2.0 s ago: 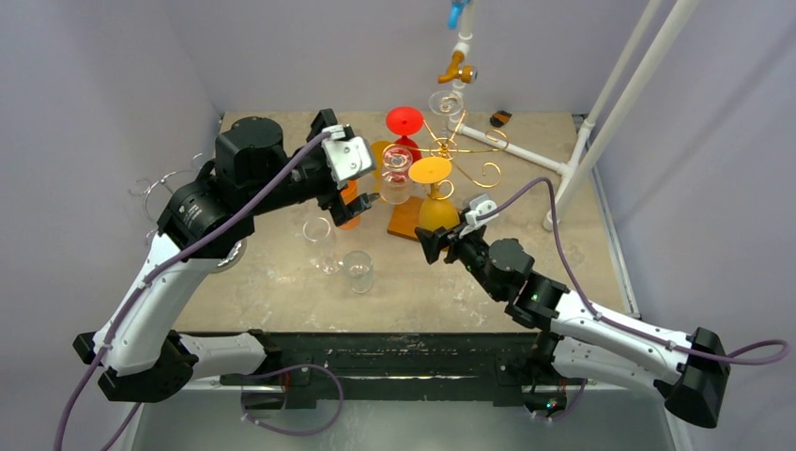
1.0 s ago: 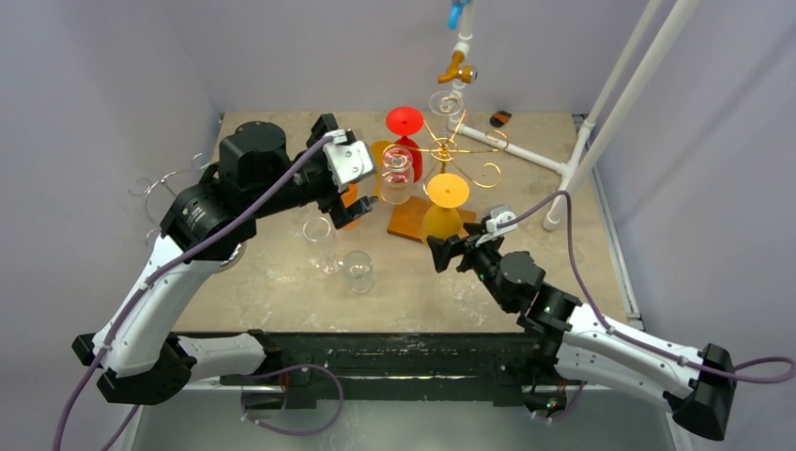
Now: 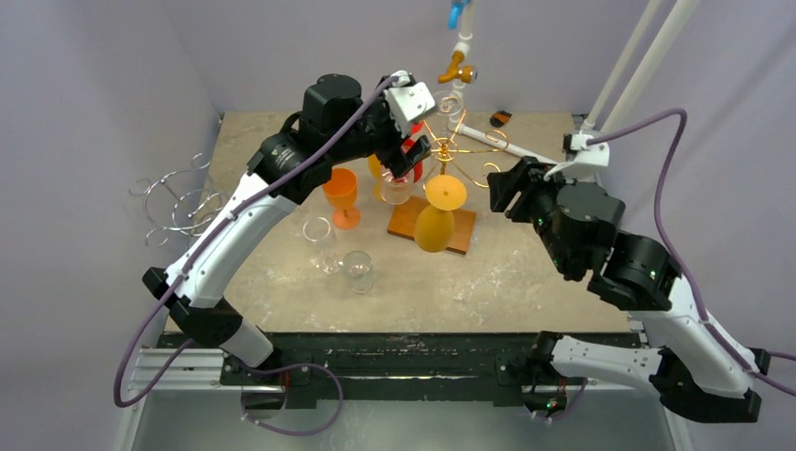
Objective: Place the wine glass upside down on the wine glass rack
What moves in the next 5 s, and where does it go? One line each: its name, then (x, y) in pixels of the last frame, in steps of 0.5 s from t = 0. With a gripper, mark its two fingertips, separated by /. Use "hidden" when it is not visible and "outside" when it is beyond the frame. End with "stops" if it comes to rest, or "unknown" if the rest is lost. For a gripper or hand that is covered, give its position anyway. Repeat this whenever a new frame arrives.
yellow wine glass: (439, 213) (439, 213) (439, 212) (439, 212) (438, 213) (436, 213) (430, 211) (417, 203) (404, 189) (406, 180) (411, 185)
gold wire rack with wooden base: (440, 187) (440, 187) (440, 187) (440, 187) (440, 187) (440, 188) (442, 189) (448, 189) (456, 188) (462, 186) (465, 187)
red wine glass: (405, 143) (405, 143) (405, 143) (405, 143) (405, 143) (407, 143) (412, 140) (425, 134) (442, 130) (456, 130) (458, 131)
clear slender stemmed glass: (444, 122) (444, 122) (444, 122) hidden hidden hidden hidden hidden (485, 139) (496, 140) (498, 141)
robot's left gripper: (411, 116)/(430, 151) (429, 136)/(435, 146) (441, 142)/(445, 151) (442, 145)/(446, 153) (440, 145)/(443, 150) (442, 144)/(444, 149) (441, 145)/(443, 149) (447, 143)/(449, 147) (449, 140)/(451, 144) stops
robot's right gripper: (489, 172)/(515, 175) (493, 157)/(515, 161) (493, 165)/(510, 168) (495, 170)/(505, 172) (497, 170)/(498, 171) (496, 172)/(496, 172) (489, 178)/(489, 179) (478, 190)/(479, 190) (458, 193)/(459, 193) (415, 214)/(415, 214) (420, 217)/(421, 217)

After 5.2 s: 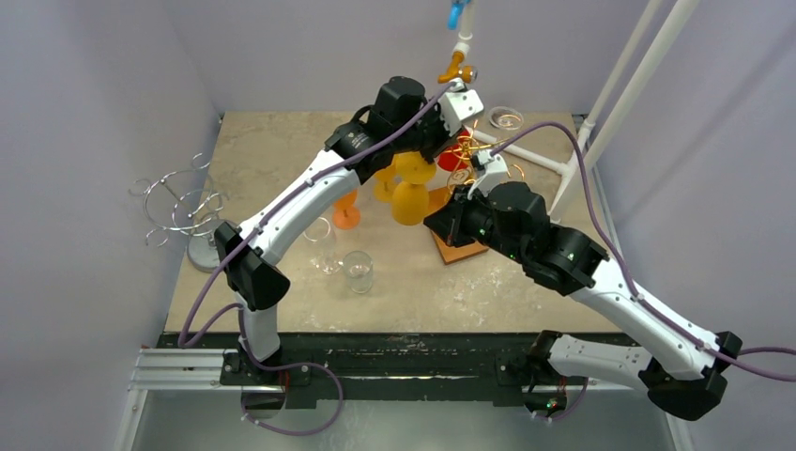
yellow wine glass: (413, 189) (415, 186) (414, 187) (414, 187) (412, 188) (409, 189) (407, 191) (400, 192) (396, 193) (398, 190) (404, 186)
robot's left gripper: (454, 136)/(456, 140) (447, 126)/(458, 144) (450, 118)/(463, 140) (455, 124)/(472, 153) (457, 134)/(469, 156) (454, 138)/(463, 153) (454, 141)/(460, 152) (452, 143)/(457, 152) (451, 143)/(456, 152) (458, 143)/(462, 152) (463, 143)/(469, 154)
robot's right gripper: (427, 218)/(427, 218) (468, 197)/(482, 196) (505, 165)/(529, 167) (503, 154)/(527, 157) (503, 166)/(519, 167) (499, 168)/(514, 169) (493, 169)/(508, 170) (486, 169)/(499, 170) (483, 171)/(494, 172) (490, 175)/(500, 176) (493, 179)/(502, 181)

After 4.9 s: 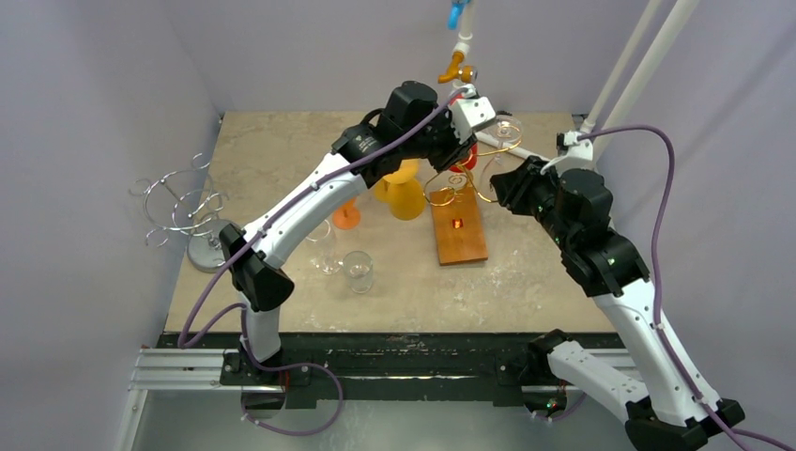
clear wine glass: (322, 245) (322, 245) (322, 245) (322, 245) (322, 245) (322, 245) (322, 245) (322, 245) (321, 248) (320, 248) (315, 216)
yellow wine glass: (404, 187) (406, 185) (415, 183) (426, 182) (422, 182) hidden (422, 182) stops
red wine glass: (461, 133) (465, 133) (474, 133) stops
clear slender stemmed glass: (497, 153) (501, 153) (508, 154) (515, 156) stops
robot's left gripper: (463, 144)/(468, 154) (461, 134)/(472, 157) (440, 117)/(455, 144) (389, 113)/(406, 139) (331, 130)/(352, 157) (288, 171)/(312, 193) (280, 195)/(303, 213) (292, 216)/(312, 233) (299, 233)/(312, 244) (302, 232)/(306, 235) (297, 209)/(301, 213)
robot's right gripper: (492, 180)/(502, 181) (500, 185)/(510, 187) (503, 181)/(524, 183) (501, 162)/(525, 164) (476, 167)/(509, 167) (380, 171)/(425, 160) (363, 261)/(406, 242) (383, 290)/(424, 279) (392, 288)/(431, 283) (381, 287)/(421, 282) (381, 286)/(420, 280)

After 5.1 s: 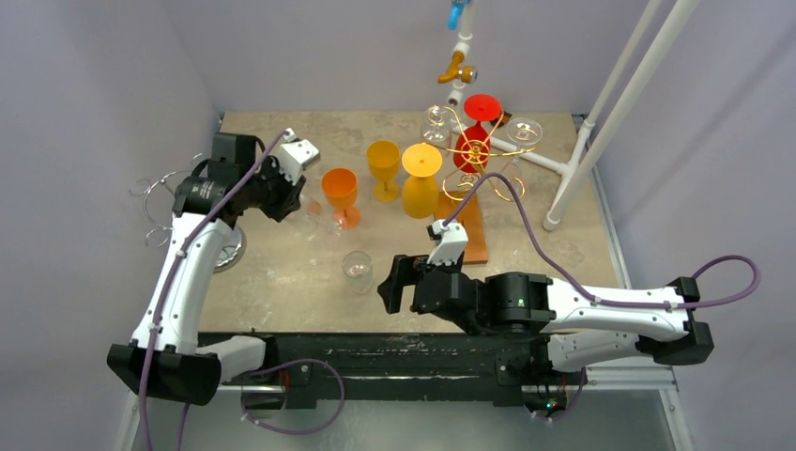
clear wine glass: (313, 209) (311, 203) (289, 165) (282, 168) (279, 169) (275, 182) (314, 188) (412, 226) (389, 262) (350, 273) (341, 271)
robot's left gripper: (295, 201)/(299, 206) (287, 183)/(292, 189) (253, 151)/(262, 158) (245, 157)/(255, 165) (235, 165)/(246, 172) (233, 177)/(244, 184) (225, 148)/(282, 197) (279, 165)/(311, 217) (309, 185)/(325, 244) (314, 202)/(322, 248) (318, 226)/(320, 237)
robot's right gripper: (380, 286)/(419, 280) (369, 274)/(406, 270) (303, 243)/(330, 238) (277, 221)/(285, 206) (236, 222)/(251, 208) (238, 199)/(246, 190) (261, 202)/(278, 191) (390, 238)/(417, 223) (374, 298)/(394, 268) (342, 321)/(352, 284) (330, 323)/(339, 286)

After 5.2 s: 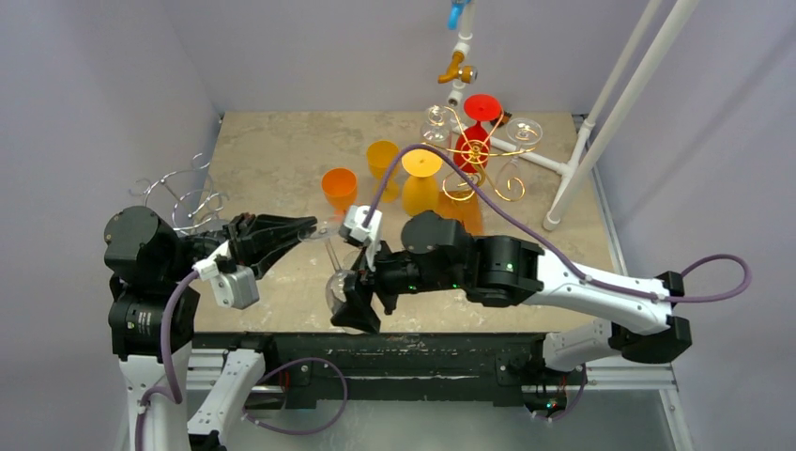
clear wine glass: (337, 269) (372, 251) (423, 240) (466, 227) (491, 214) (488, 207) (474, 202) (465, 202) (456, 206) stops
robot's left gripper: (316, 222)/(316, 226) (307, 187)/(322, 246) (304, 172)/(323, 231) (302, 170)/(323, 228) stops
robot's right gripper: (334, 315)/(346, 278) (362, 279)/(384, 249) (421, 274)/(445, 251) (451, 254)/(481, 240) (469, 233)/(503, 225) (459, 230)/(493, 222) (455, 222)/(488, 214) (441, 224)/(473, 214) (435, 225)/(466, 213) (436, 228)/(467, 215) (439, 233)/(470, 218)

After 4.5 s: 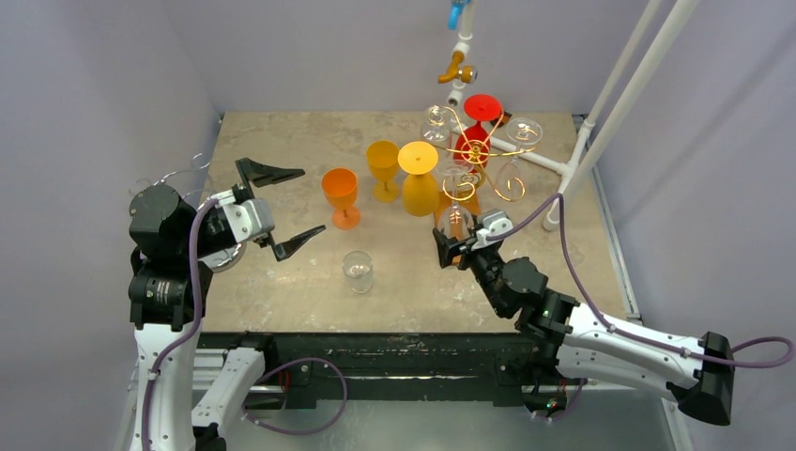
robot's right gripper: (436, 228)/(467, 215) (439, 233)/(470, 218) (442, 233)/(473, 218) (447, 235)/(478, 223) (448, 237)/(480, 226) (452, 240)/(485, 230) (491, 200)/(511, 198) (481, 160)/(514, 162) (468, 139)/(495, 137) (471, 145)/(493, 141) (463, 154)/(487, 149)

